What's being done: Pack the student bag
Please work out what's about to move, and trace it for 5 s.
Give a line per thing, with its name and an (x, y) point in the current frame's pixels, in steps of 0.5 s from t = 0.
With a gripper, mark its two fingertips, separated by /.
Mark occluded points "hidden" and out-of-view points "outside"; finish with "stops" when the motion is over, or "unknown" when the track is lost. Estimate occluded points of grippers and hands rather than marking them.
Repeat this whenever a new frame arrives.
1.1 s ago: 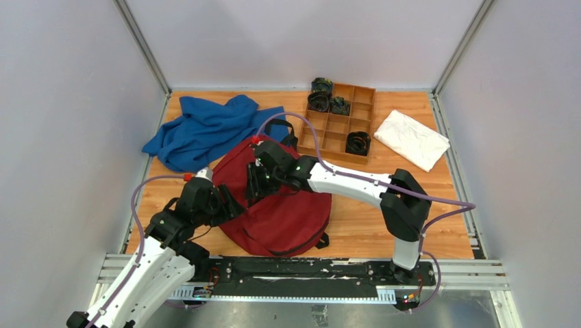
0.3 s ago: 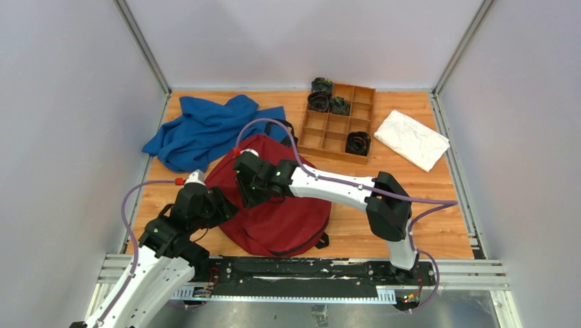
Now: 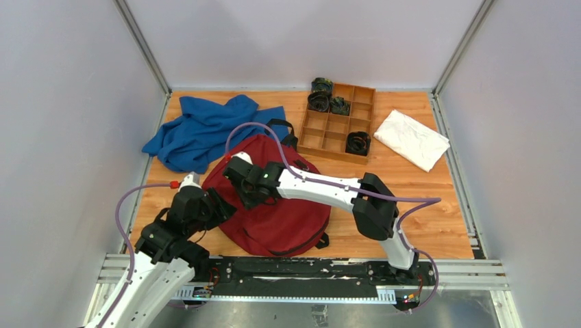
robot's left gripper: (224, 215)/(235, 209) (227, 215)/(239, 209) (238, 210)/(249, 204) (242, 206)/(250, 200) (242, 207)/(249, 201) (245, 204)/(245, 204) (241, 206)/(241, 206) (239, 208)/(239, 208) (236, 208)/(236, 208) (235, 207)/(235, 207) (226, 209)/(241, 201)
robot's right gripper: (245, 206)/(251, 203) (253, 202)/(253, 202) (254, 199)/(254, 199) (253, 199)/(253, 199) (253, 200)/(253, 200) (253, 201)/(253, 201) (255, 198)/(255, 198) (265, 187)/(265, 187) (289, 162)/(289, 162) (295, 160)/(295, 160) (293, 158)/(304, 157)

